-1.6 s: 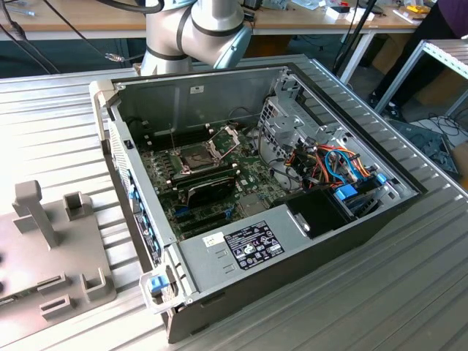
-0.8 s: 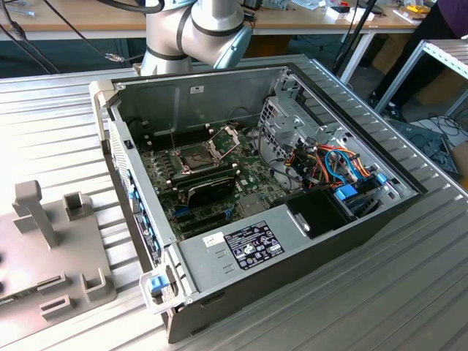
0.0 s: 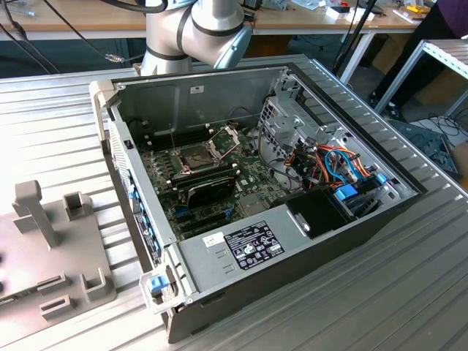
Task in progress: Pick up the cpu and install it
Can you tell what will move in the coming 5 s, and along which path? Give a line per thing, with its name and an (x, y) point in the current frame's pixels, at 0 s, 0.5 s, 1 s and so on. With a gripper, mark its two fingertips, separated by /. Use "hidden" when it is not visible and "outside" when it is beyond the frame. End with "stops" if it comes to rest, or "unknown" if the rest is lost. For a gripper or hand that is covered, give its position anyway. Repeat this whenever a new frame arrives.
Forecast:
gripper: outside outside outside (1, 191)/outside (2, 190)/outside (5, 189)/outside (16, 187)/outside (26, 185)/outside stops

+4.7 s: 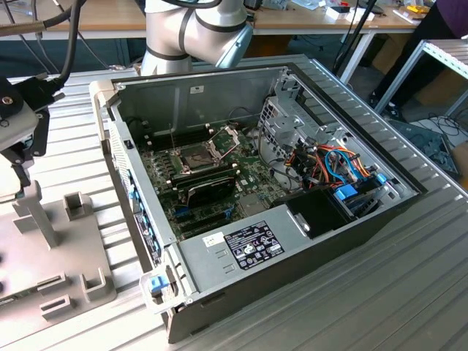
gripper: (26, 184)/outside (25, 181)/outside (24, 180)/outside (23, 179)/outside (23, 179)/outside (22, 177)/outside (21, 176)/outside (22, 175)/outside (24, 175)/outside stops

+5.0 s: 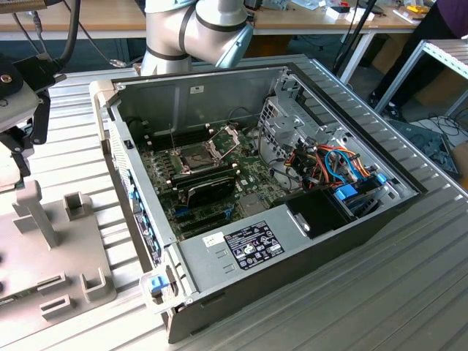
square silver CPU chip: (5, 173) (6, 173) (8, 172) (9, 172) (10, 171) (13, 171) (18, 170) (23, 169) (26, 168) (29, 168) (31, 167)
gripper: (26, 174)/outside (25, 173)/outside (26, 173)/outside (30, 172)/outside (33, 171)/outside (38, 170)/outside (45, 169)/outside (50, 167)/(4, 178) stops

